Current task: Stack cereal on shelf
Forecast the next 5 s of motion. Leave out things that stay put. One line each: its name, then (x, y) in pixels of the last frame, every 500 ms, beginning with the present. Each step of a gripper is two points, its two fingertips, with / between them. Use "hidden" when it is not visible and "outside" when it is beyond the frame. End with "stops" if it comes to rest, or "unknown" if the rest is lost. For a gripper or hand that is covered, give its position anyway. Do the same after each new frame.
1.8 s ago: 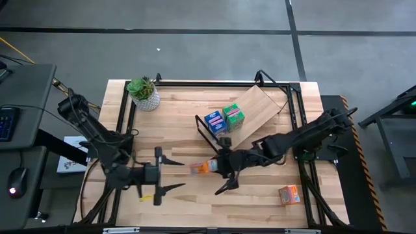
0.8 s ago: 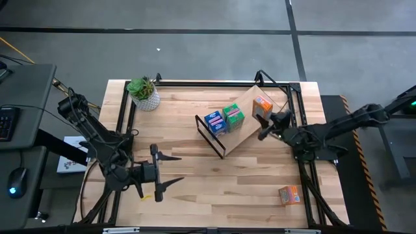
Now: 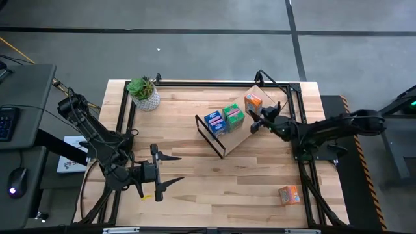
robot's right gripper: (249, 111)/(254, 107) (245, 111)/(249, 107) (245, 112)/(248, 107) (245, 113)/(249, 109) (245, 113)/(249, 109) (245, 114)/(251, 107) (243, 111)/(249, 104) (239, 109)/(245, 102) (240, 107)/(246, 100) (243, 104)/(248, 96) (248, 125)/(250, 117)

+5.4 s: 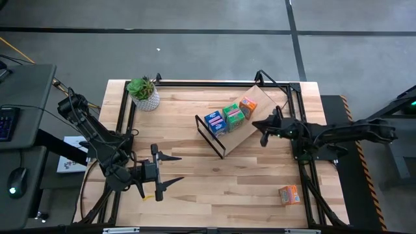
robot's right gripper: (252, 124)/(252, 123) (254, 119)/(254, 119) (251, 120)/(251, 120) (249, 118)/(249, 118) (250, 114)/(250, 114) (253, 110)/(253, 110) (254, 108)/(254, 108) (251, 111)/(251, 111) (243, 138)/(243, 138) (252, 159)/(252, 159) (282, 174)/(286, 169)

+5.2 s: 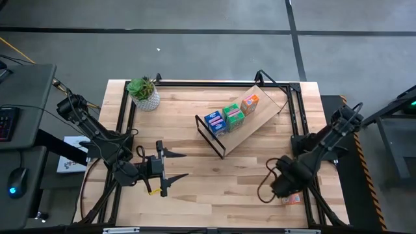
orange cereal box: (289, 195) (289, 195) (289, 195) (289, 195) hidden hidden (251, 164) hidden hidden hidden hidden
robot's right gripper: (294, 183)/(302, 176) (292, 192)/(304, 187) (288, 193)/(300, 189) (288, 194)/(300, 190) (287, 196)/(299, 192) (288, 195)/(295, 192) (266, 184)/(271, 178) (252, 148)/(254, 142) (266, 124)/(268, 118) (260, 123)/(259, 117) (257, 122)/(256, 116)

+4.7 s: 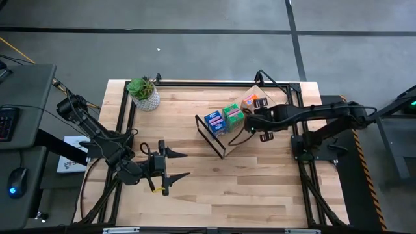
robot's right gripper: (257, 121)/(256, 115) (255, 120)/(254, 114) (255, 118)/(254, 113) (254, 119)/(253, 113) (253, 118)/(253, 111) (256, 118)/(255, 109) (255, 115)/(254, 105) (254, 114)/(253, 104) (253, 106)/(259, 97) (253, 100)/(260, 94) (261, 113)/(261, 113)

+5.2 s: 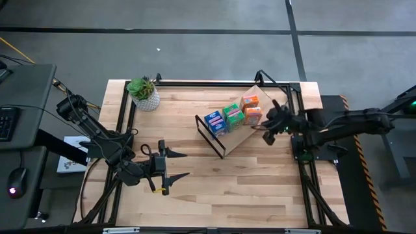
robot's right gripper: (261, 123)/(261, 123) (258, 121)/(258, 121) (257, 117)/(257, 117) (256, 119)/(256, 119) (260, 108)/(260, 108) (262, 90)/(262, 90) (258, 92)/(258, 92) (256, 93)/(256, 93) (252, 91)/(252, 91) (261, 91)/(261, 91) (256, 97)/(256, 97)

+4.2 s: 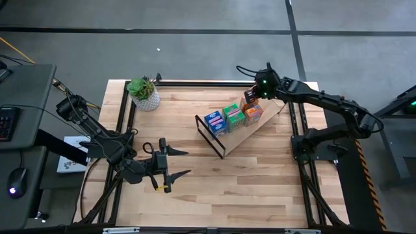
robot's left gripper: (188, 153)/(191, 170) (188, 153)/(191, 170) (188, 153)/(191, 170) (188, 153)/(191, 169) (187, 128)/(193, 141) (195, 119)/(196, 123) (174, 131)/(174, 131) (164, 132)/(164, 132) (163, 135)/(163, 135) (163, 131)/(163, 131) (163, 131)/(163, 131)
robot's right gripper: (252, 90)/(252, 90) (259, 97)/(259, 97) (256, 97)/(256, 97) (257, 92)/(257, 92) (256, 96)/(256, 96) (257, 99)/(257, 99) (256, 103)/(256, 103) (254, 116)/(254, 116) (260, 126)/(260, 126) (259, 140)/(259, 140) (262, 139)/(262, 139)

